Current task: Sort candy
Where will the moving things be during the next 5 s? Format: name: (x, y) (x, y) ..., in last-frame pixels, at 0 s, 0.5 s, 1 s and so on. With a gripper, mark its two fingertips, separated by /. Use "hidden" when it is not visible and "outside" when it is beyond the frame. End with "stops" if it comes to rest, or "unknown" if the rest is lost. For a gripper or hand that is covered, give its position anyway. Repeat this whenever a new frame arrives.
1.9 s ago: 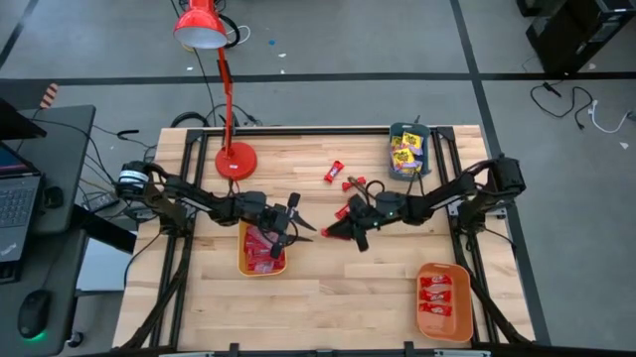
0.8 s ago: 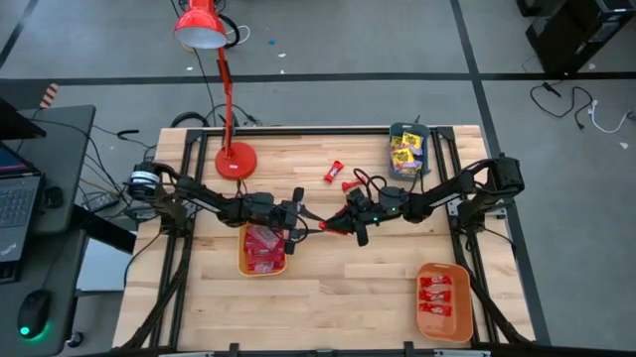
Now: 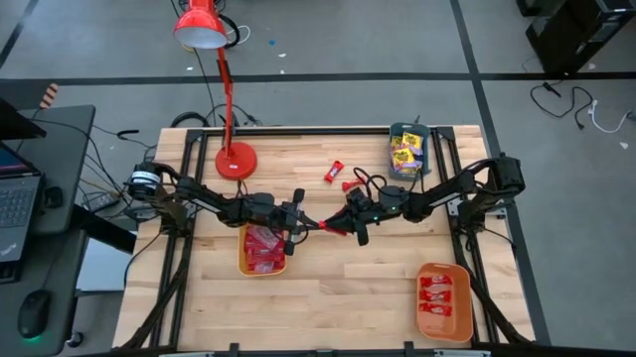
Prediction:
red candy bar: (333, 229) (328, 234) (329, 232) (331, 229) (333, 226) (355, 226) (380, 222) (387, 209) stops
robot's left gripper: (324, 226)/(324, 227) (323, 228)/(323, 228) (324, 227)/(324, 227) (322, 228)/(322, 228) (323, 222)/(323, 222) (343, 218)/(343, 218) (376, 219)/(376, 219) (377, 205)/(377, 205) (376, 211)/(376, 211) stops
robot's right gripper: (326, 226)/(325, 224) (328, 233)/(328, 229) (332, 239)/(330, 236) (348, 259)/(347, 256) (359, 267)/(357, 264) (395, 243)/(392, 239) (412, 228)/(411, 223) (409, 226)/(409, 220) (393, 226)/(394, 216) (385, 225)/(388, 211) (383, 219)/(385, 210)

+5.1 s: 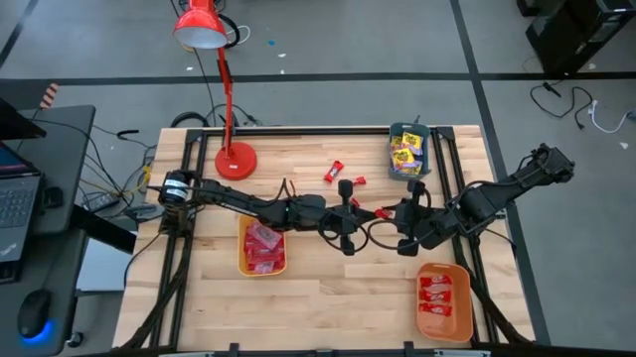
red candy bar: (386, 213) (385, 213) (399, 220) (415, 251) (432, 282) hidden hidden hidden (434, 274) stops
robot's left gripper: (378, 213)/(378, 213) (376, 209)/(376, 210) (364, 198)/(365, 205) (360, 193)/(361, 199) (341, 184)/(342, 191) (333, 174)/(334, 180) (327, 175)/(328, 182) (319, 168)/(321, 175) (296, 176)/(298, 183) (280, 182)/(282, 189) (274, 187)/(276, 194)
robot's right gripper: (383, 218)/(384, 211) (384, 216)/(384, 214) (398, 224)/(398, 222) (441, 272)/(441, 270) (441, 281)/(441, 280) (439, 281)/(440, 278) (441, 287)/(442, 280) (415, 255)/(417, 248) (380, 215)/(382, 208) (350, 199)/(351, 193) (339, 209)/(340, 202)

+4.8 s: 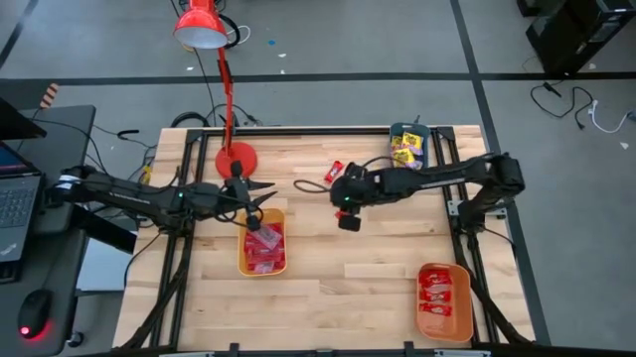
red candy bar: (347, 209) hidden hidden hidden hidden (346, 219) (338, 229) (319, 235) (317, 234) stops
robot's left gripper: (275, 185)/(277, 191) (272, 189)/(274, 195) (272, 189)/(274, 195) (272, 189)/(274, 196) (272, 189)/(274, 196) (272, 189)/(274, 196) (278, 204)/(279, 211) (296, 221)/(295, 229) (304, 227)/(302, 234) stops
robot's right gripper: (339, 204)/(341, 197) (339, 212)/(342, 203) (347, 218)/(342, 203) (349, 218)/(345, 203) (349, 221)/(347, 210) (349, 229)/(349, 222) (339, 236)/(339, 230) (316, 238)/(314, 234) stops

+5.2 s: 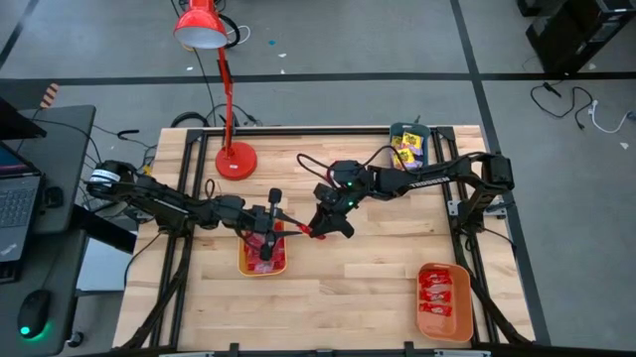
red candy bar: (311, 232) (311, 232) (309, 238) (309, 201) (307, 206) (305, 225) (302, 243) (293, 268) (290, 271) (293, 254) (295, 246)
robot's left gripper: (304, 225)/(303, 233) (303, 228)/(303, 231) (301, 236)/(301, 236) (301, 206)/(301, 207) (297, 191)/(297, 192) (296, 225)/(297, 226) (292, 243)/(292, 244) (287, 259)/(287, 260) (275, 278)/(275, 279) (284, 254)/(284, 255) (286, 245)/(286, 246)
robot's right gripper: (310, 236)/(308, 231) (310, 235)/(307, 230) (321, 237)/(316, 231) (324, 221)/(319, 214) (327, 223)/(323, 216) (321, 224)/(319, 213) (321, 240)/(317, 228) (318, 237)/(313, 224) (321, 246)/(318, 234) (322, 249)/(318, 236) (323, 244)/(321, 231)

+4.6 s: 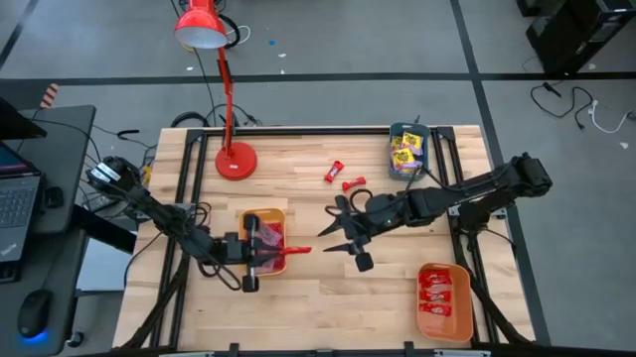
red candy bar: (294, 250) (295, 244) (295, 239) (296, 232) (298, 224) (319, 229) (404, 231) (420, 261) (433, 286) (434, 293) (435, 300)
robot's left gripper: (285, 251)/(285, 251) (286, 245)/(286, 246) (287, 239)/(287, 240) (287, 233)/(288, 234) (289, 226)/(289, 228) (288, 221)/(291, 232) (285, 214)/(290, 226) stops
robot's right gripper: (324, 252)/(320, 239) (323, 244)/(321, 231) (306, 249)/(305, 233) (301, 238)/(300, 224) (300, 227)/(300, 222) (313, 229)/(313, 227) (409, 236)/(409, 234) (445, 287)/(445, 286) (448, 307)/(448, 305) stops

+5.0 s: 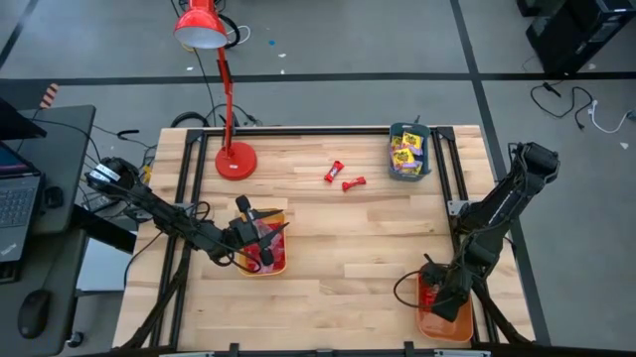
red candy bar: (435, 300) (438, 304) (441, 308) stops
robot's left gripper: (283, 211)/(289, 222) (283, 211)/(289, 222) (283, 211)/(289, 222) (287, 219)/(291, 231) (287, 215)/(291, 227) (281, 205)/(287, 216) (276, 201)/(283, 211) (261, 192)/(270, 200) stops
robot's right gripper: (446, 311)/(449, 304) (453, 317)/(459, 307) (448, 319)/(455, 310) (400, 290)/(400, 283) (357, 195)/(360, 186) (345, 171)/(350, 163) (330, 165)/(336, 158) (328, 165)/(335, 160) (329, 165)/(336, 160) (331, 171)/(336, 167) (323, 194)/(326, 191)

